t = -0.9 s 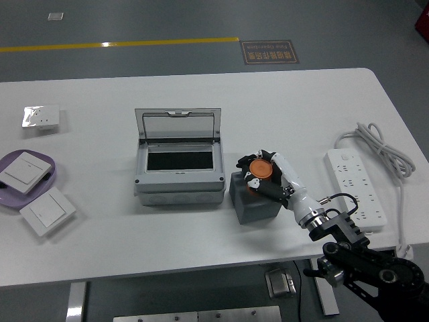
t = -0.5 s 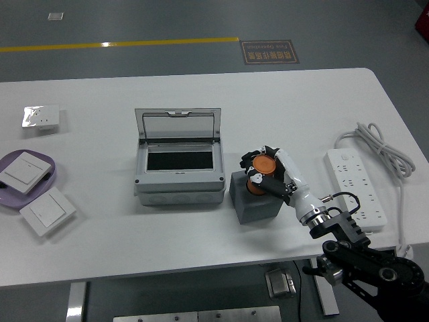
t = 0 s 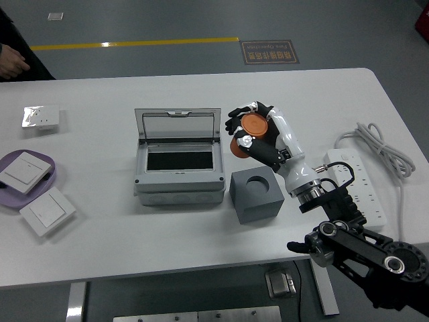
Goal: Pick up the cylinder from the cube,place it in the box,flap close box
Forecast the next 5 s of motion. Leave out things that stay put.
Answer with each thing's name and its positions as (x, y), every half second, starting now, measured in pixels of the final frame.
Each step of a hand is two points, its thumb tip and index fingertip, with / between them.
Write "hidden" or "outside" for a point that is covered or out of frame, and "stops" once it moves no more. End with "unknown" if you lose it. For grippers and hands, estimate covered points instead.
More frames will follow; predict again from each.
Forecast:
orange cylinder: (249, 135) (179, 129) (168, 156) (186, 146) (201, 157) (202, 159) (194, 157) (182, 170) (186, 173) hidden hidden
transparent hinged box lid: (178, 125) (178, 125) (178, 125) (178, 125) (178, 125) (178, 125) (178, 125) (179, 126) (180, 127) (181, 137) (181, 153)
white and black robot hand: (237, 133)/(231, 114) (156, 135)/(142, 122) (149, 167)/(142, 145) (172, 157)/(165, 141) (166, 150)/(164, 136) (151, 162)/(156, 134) (137, 135)/(144, 98) (160, 101)/(169, 66) (181, 117)/(191, 92) (173, 147)/(179, 123) (183, 145)/(186, 129)
human hand on the left: (25, 59)/(29, 68) (72, 55)/(74, 63) (119, 65)/(121, 71) (152, 97)/(135, 124) (157, 109)/(138, 141) (156, 111)/(138, 142) (153, 107)/(138, 142) (155, 111)/(139, 143) (159, 112)/(139, 144) (158, 115)/(140, 145) (119, 91)/(105, 116)
human hand on the right: outside (184, 17)/(190, 19) (197, 51)/(202, 54) (202, 99)/(222, 118) (204, 110)/(225, 135) (208, 109)/(224, 137) (191, 126)/(208, 159) (215, 107)/(225, 147) (210, 114)/(225, 145) (210, 115)/(231, 138) (213, 104)/(221, 114)

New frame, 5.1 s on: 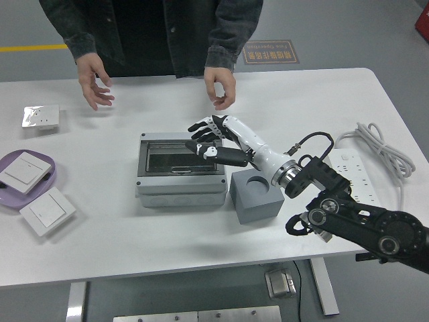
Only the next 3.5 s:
white and black robot hand: (186, 144)/(188, 129) (250, 95)/(249, 85) (286, 88)/(285, 76) (292, 95)/(290, 84) (302, 95)/(302, 84) (306, 98)/(310, 83) (304, 101)/(314, 82) (300, 104)/(311, 85)
human hand on the right: (214, 101)/(218, 109) (61, 66)/(74, 73) outside outside outside outside outside outside

